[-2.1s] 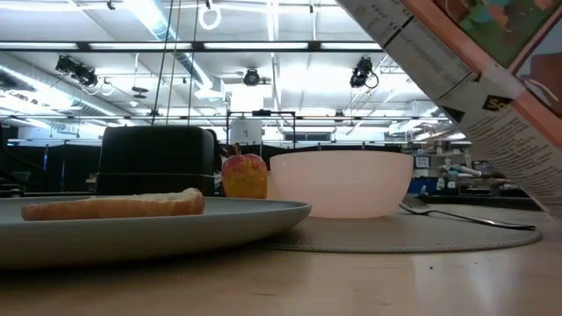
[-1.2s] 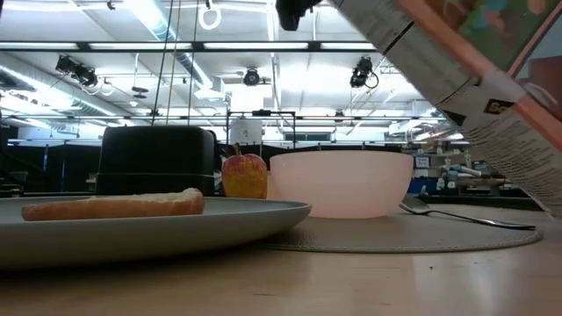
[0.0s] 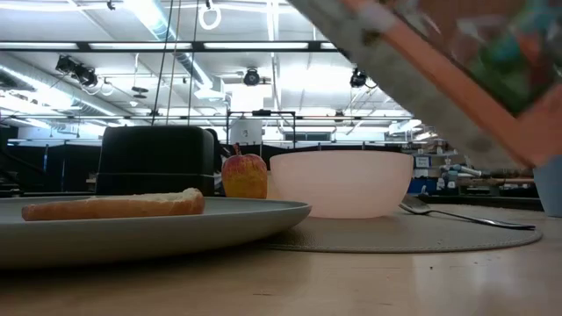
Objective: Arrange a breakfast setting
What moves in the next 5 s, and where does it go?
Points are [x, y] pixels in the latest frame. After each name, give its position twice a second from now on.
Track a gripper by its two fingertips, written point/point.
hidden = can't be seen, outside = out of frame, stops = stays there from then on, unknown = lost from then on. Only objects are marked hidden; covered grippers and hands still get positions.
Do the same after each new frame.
orange cereal box: [452, 39] [438, 12] [440, 9] [443, 7] [440, 6] [444, 5] [451, 5] [453, 7] [439, 26] [439, 40] [439, 61]
robot's left gripper: outside outside outside outside outside outside outside [195, 37]/outside [211, 14]/outside [217, 2]/outside [225, 12]/outside
robot's right gripper: outside outside outside outside outside outside outside outside [523, 19]/[495, 28] [519, 34]/[490, 30] [501, 43]/[477, 30]

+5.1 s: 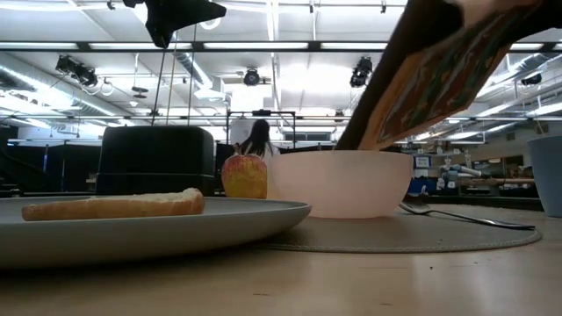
orange cereal box: [439, 66] [442, 75] [431, 76] [420, 80] [422, 82] [428, 79] [431, 64] [431, 58] [435, 56] [443, 42] [452, 25]
robot's left gripper: [226, 10]/outside [226, 10]/outside [226, 10]/outside [226, 9]/outside [226, 9]/outside [226, 8]/outside [226, 7]/outside [227, 2]/outside outside outside outside
robot's right gripper: [498, 46]/[474, 32] [488, 54]/[464, 40] [480, 47]/[456, 33] [471, 35]/[447, 20] [473, 33]/[449, 19] [482, 36]/[457, 24] [502, 22]/[473, 16] [498, 23]/[470, 16] [507, 23]/[478, 18] [515, 13]/[486, 13] outside

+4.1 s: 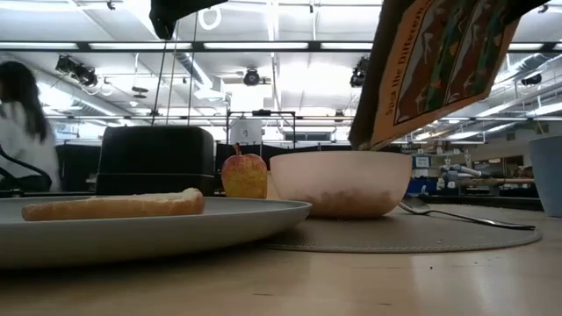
orange cereal box: [436, 55] [445, 38] [453, 21] [462, 4] [435, 4] [407, 4] [388, 7] [381, 14] [375, 21] [375, 29] [424, 82]
robot's left gripper: outside outside outside outside outside outside outside [338, 0]/outside [338, 2]/[339, 0] [298, 17]/[305, 4] [210, 70]/[213, 61]
robot's right gripper: [506, 23]/[477, 18] [518, 12]/[490, 12] outside outside outside outside outside/[417, 7] outside outside outside [419, 58]/[420, 58]

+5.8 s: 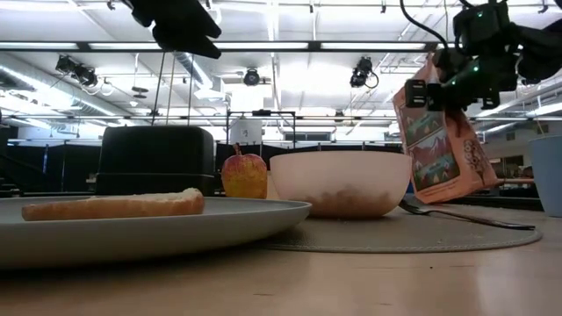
orange cereal box: [444, 130] [445, 131] [447, 131] [454, 129] stops
blue cup: [555, 176] [555, 176] [555, 176] [555, 176] [555, 176] [555, 176] [555, 176] [555, 176] [555, 176] [555, 176] [537, 166]
robot's left gripper: [221, 55]/[219, 36] [220, 56]/[219, 37] [220, 56]/[219, 36] [220, 56]/[220, 36] [222, 53]/[223, 31] [227, 45]/[229, 20] [230, 24]/outside [231, 24]/outside [235, 39]/[235, 7] [236, 43]/[237, 14] [236, 42]/[237, 13]
robot's right gripper: [426, 111]/[431, 111] [416, 98]/[434, 95] [412, 61]/[433, 59] [416, 44]/[436, 40] [416, 33]/[435, 29] outside [485, 46]/[459, 65] outside outside outside outside

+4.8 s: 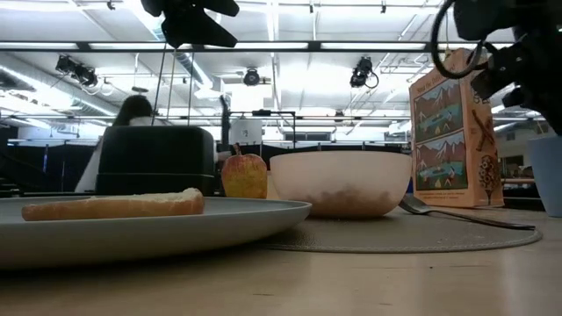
blue cup: [555, 176] [509, 151] [429, 143] [386, 150] [380, 162] [376, 171] hidden hidden hidden hidden hidden
robot's left gripper: [236, 42]/[237, 13] [236, 42]/[237, 13] [237, 42]/[237, 12] [237, 42]/[237, 12] [237, 42]/[238, 12] [237, 42]/[237, 12] [237, 42]/[237, 12] [237, 42]/[237, 12] [237, 42]/[237, 12] [237, 41]/[238, 12] [255, 10]/outside
robot's right gripper: outside [553, 132]/[552, 133] [434, 104]/[434, 104] [388, 143]/[387, 143] [375, 147]/[375, 147] [381, 150]/[380, 150] [375, 159]/[375, 159] [374, 154]/[371, 155] [365, 92]/[361, 96] [436, 81]/[423, 91] [427, 46]/[426, 46]

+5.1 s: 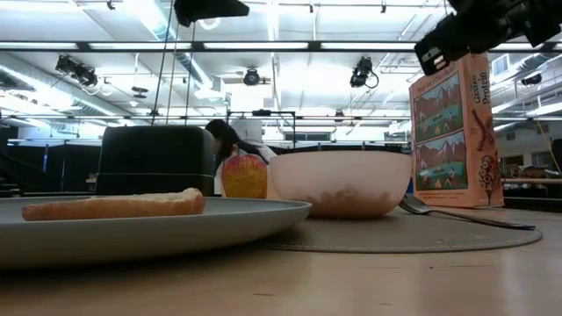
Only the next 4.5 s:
robot's left gripper: [250, 11]/outside [195, 54]/[185, 29] [153, 72]/[135, 51] [144, 74]/[120, 54] [146, 75]/[115, 55] [156, 90]/[137, 73] [154, 87]/[133, 71] [154, 82]/[134, 62] stops
robot's right gripper: [428, 39]/[427, 40] [461, 54]/[461, 54] [470, 56]/[470, 56] [448, 75]/[447, 75] [438, 85]/[437, 86] stops

